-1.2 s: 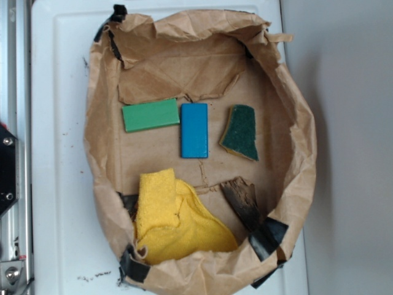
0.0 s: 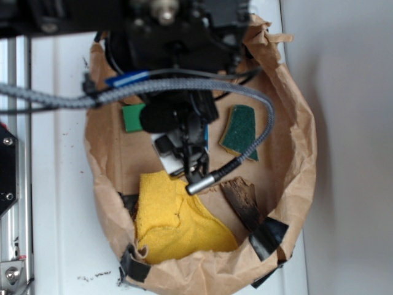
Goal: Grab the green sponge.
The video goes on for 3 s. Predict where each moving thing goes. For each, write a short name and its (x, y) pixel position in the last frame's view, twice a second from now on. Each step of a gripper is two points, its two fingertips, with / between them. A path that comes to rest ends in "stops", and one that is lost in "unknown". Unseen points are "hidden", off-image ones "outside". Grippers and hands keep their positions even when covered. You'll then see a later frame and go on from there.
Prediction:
black robot gripper: (154, 131)/(195, 111) (171, 131)/(212, 111) (226, 124)/(260, 101) (234, 125)/(268, 102) (237, 130)/(270, 106) (232, 136)/(265, 113) (227, 141)/(260, 120)

